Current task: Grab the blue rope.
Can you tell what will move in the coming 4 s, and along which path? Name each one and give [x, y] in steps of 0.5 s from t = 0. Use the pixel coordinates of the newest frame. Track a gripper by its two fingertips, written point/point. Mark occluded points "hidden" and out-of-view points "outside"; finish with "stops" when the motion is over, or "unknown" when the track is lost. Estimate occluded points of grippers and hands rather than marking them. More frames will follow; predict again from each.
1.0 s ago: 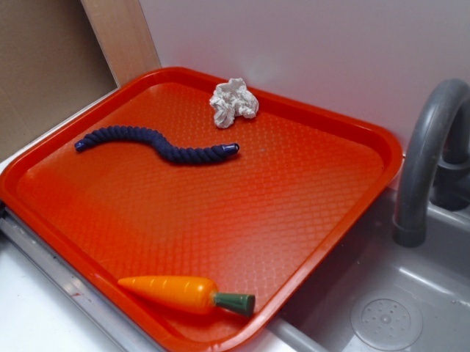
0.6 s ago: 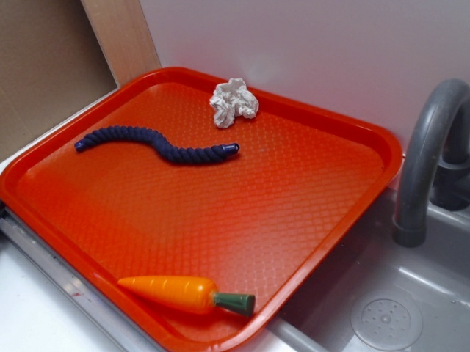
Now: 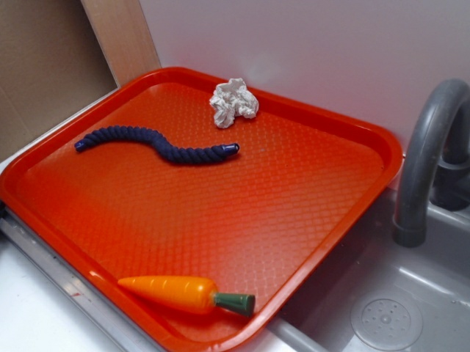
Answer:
blue rope: [159, 143] [159, 143] [159, 143] [159, 143] [159, 143] [159, 144] [136, 124] [75, 75] [4, 51]
black robot gripper: outside [48, 59]/[78, 19] [97, 111]/[139, 71] [142, 168]/[181, 127] [166, 187]/[197, 145] [174, 184]/[198, 153] [155, 147]/[171, 125] [96, 66]/[106, 47] outside

